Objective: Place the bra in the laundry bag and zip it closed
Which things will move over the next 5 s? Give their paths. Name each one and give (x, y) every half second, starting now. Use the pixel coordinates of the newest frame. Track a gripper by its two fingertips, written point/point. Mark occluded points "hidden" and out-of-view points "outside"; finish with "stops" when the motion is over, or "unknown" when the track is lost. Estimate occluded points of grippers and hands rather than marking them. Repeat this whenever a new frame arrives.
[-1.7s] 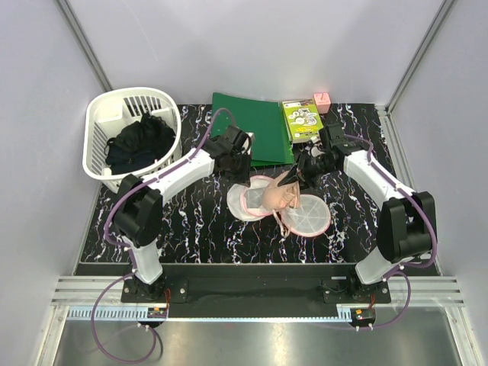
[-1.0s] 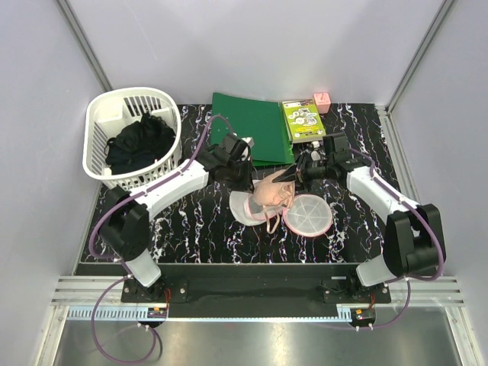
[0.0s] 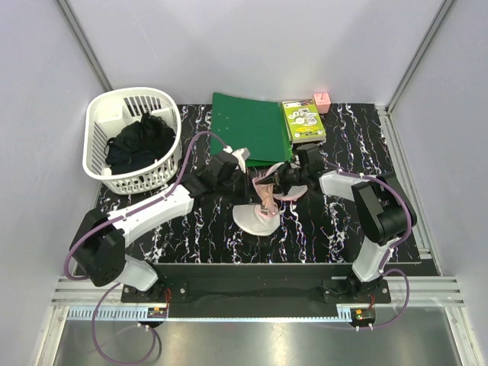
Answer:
beige bra: (265, 201) (265, 205) (264, 208) (260, 219) (262, 220) (268, 217) stops
robot's left gripper: (260, 201)/(261, 201) (235, 210)/(243, 208) (240, 232)/(242, 231) (240, 221)/(242, 221) (225, 207)/(234, 206) (244, 196)/(251, 196) (270, 197)/(276, 198) (281, 200)/(286, 201) (280, 207)/(283, 207) stops
robot's right gripper: (256, 185)/(257, 188) (256, 199)/(258, 201) (257, 198)/(258, 200) (249, 212)/(250, 214) (253, 213)/(260, 216) (260, 204)/(279, 208) (290, 204)/(303, 208) (290, 219)/(293, 221) (284, 216)/(287, 217) (285, 218)/(290, 220) (286, 222)/(289, 222)

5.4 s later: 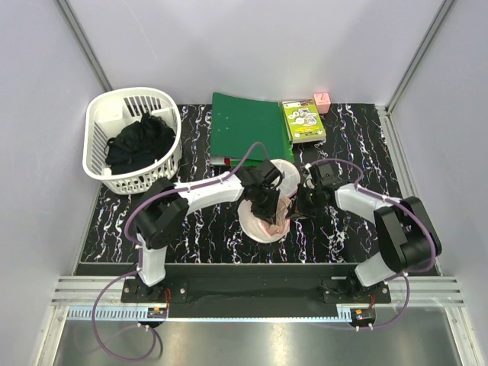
beige bra: (271, 217) (269, 217) (270, 215) (271, 212) (269, 201) (262, 200) (258, 200) (258, 200) (256, 204) (257, 207) (261, 205)
white mesh laundry bag with pink trim: (268, 204) (269, 208) (271, 209) (272, 211) (277, 206) (265, 204) (258, 203) (263, 202) (263, 197) (262, 194) (264, 193)
robot's left gripper: (273, 223)/(275, 223) (265, 225)/(267, 225) (259, 190)/(280, 195) (251, 208)/(265, 210) (250, 196)/(250, 196) (237, 185)/(237, 185) (240, 188)/(240, 188) (240, 191)/(240, 191) (241, 192)/(242, 192) (226, 171)/(246, 169) (248, 170)/(262, 146)
robot's right gripper: (287, 217)/(287, 217) (296, 202)/(296, 202) (294, 208)/(294, 208) (288, 210)/(288, 210) (294, 200)/(294, 200) (283, 210)/(283, 210) (273, 203)/(289, 211) (287, 199)/(299, 218) (288, 186)/(289, 187) (289, 169)/(289, 169) (290, 178)/(291, 178)

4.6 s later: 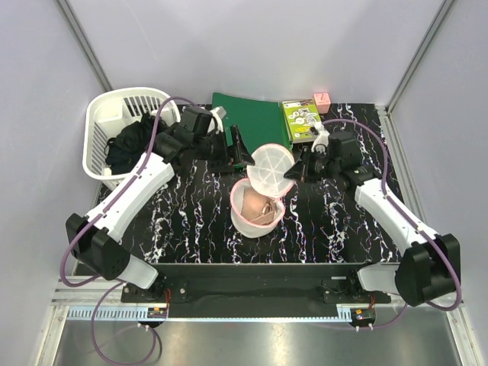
beige bra: (258, 207) (262, 204) (266, 207) (270, 206) (266, 213) hidden hidden hidden hidden hidden hidden
white mesh laundry bag with pink trim: (262, 193) (265, 193) (267, 197) (269, 203) (270, 208) (268, 207) (265, 205) (262, 204) (266, 209) (265, 210) (269, 210)
robot's left gripper: (235, 168)/(254, 162) (255, 171)/(266, 144) (273, 168)/(283, 141) (275, 160)/(275, 160) (273, 188)/(273, 188) (259, 194)/(259, 194) (259, 192)/(260, 190) (234, 176)/(250, 175) (232, 215)/(251, 215) (243, 211)/(258, 213) (247, 213)/(255, 217)
robot's right gripper: (285, 176)/(286, 176) (292, 176)/(292, 176) (290, 179)/(290, 179) (284, 183)/(296, 175) (284, 191)/(304, 190) (274, 214)/(288, 217) (274, 211)/(280, 212) (274, 210)/(274, 210) (273, 208)/(276, 212) (276, 209)/(287, 220) (275, 205)/(283, 214)

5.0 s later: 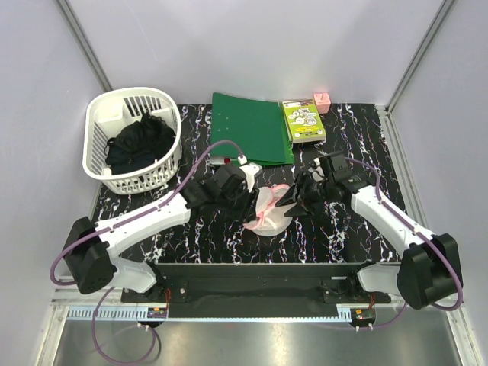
robot's left gripper: (247, 213)/(255, 217) (247, 210)/(255, 214) (253, 210)/(253, 210) (258, 198)/(258, 198) (261, 200)/(261, 200) (265, 202)/(265, 202) (261, 202)/(267, 208) (273, 213)/(275, 215) (274, 213)/(278, 215) (274, 205)/(278, 207) (273, 204)/(273, 204)
robot's right gripper: (276, 205)/(284, 214) (269, 208)/(276, 214) (267, 203)/(276, 213) (270, 205)/(277, 212) (276, 202)/(289, 214) (275, 190)/(285, 208) (278, 202)/(278, 202) (279, 200)/(279, 200) (283, 200)/(283, 200) stops

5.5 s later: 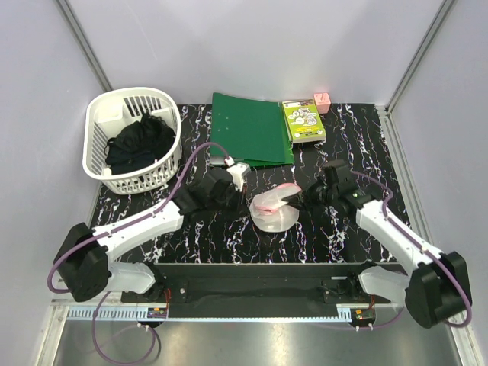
white mesh laundry bag with pink trim: (274, 208) (279, 200) (278, 202) (280, 202) (280, 202) (280, 201) (280, 200) (278, 201) (276, 199) stops
robot's left gripper: (250, 213)/(250, 213) (265, 218)/(275, 224) (267, 207)/(280, 206) (268, 212)/(277, 206) (276, 208)/(279, 204) (278, 207)/(278, 207) (272, 209)/(272, 209) (252, 216)/(252, 216) (274, 208)/(284, 210) (267, 206)/(280, 206) (264, 201)/(274, 199)
robot's right gripper: (284, 201)/(284, 201) (284, 193)/(284, 193) (285, 196)/(285, 196) (286, 195)/(286, 195) (286, 195)/(286, 195) (287, 194)/(287, 194) (286, 193)/(286, 193) (283, 192)/(283, 192) (280, 187)/(280, 187) (279, 186)/(279, 186) (279, 182)/(279, 182)

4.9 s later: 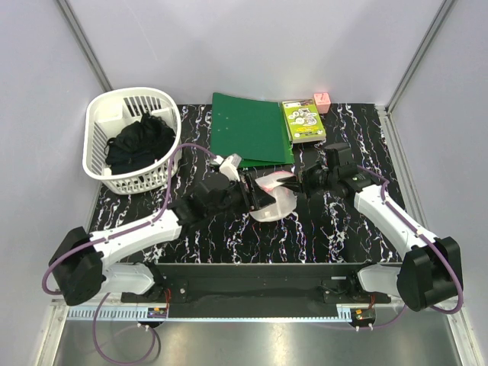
white mesh laundry bag with pink trim: (273, 197) (272, 196) (271, 196) (271, 196) (274, 197) (279, 199) (283, 201) (283, 204) (279, 208) (266, 197) (259, 197)
robot's left gripper: (263, 202)/(274, 199) (267, 196)/(275, 194) (267, 192)/(275, 190) (268, 191)/(272, 190) (265, 193)/(265, 193) (253, 200)/(253, 200) (284, 214)/(284, 214) (289, 211)/(289, 211) (273, 210)/(273, 210) (248, 208)/(248, 208) (274, 211)/(274, 211)
robot's right gripper: (279, 183)/(279, 183) (279, 181)/(279, 181) (279, 181)/(279, 181) (278, 181)/(278, 181) (278, 185)/(278, 185) (275, 187)/(276, 188) (291, 190)/(310, 207) (294, 205)/(298, 220) (291, 207)/(291, 207) (273, 178)/(274, 179) (281, 184)/(298, 194)

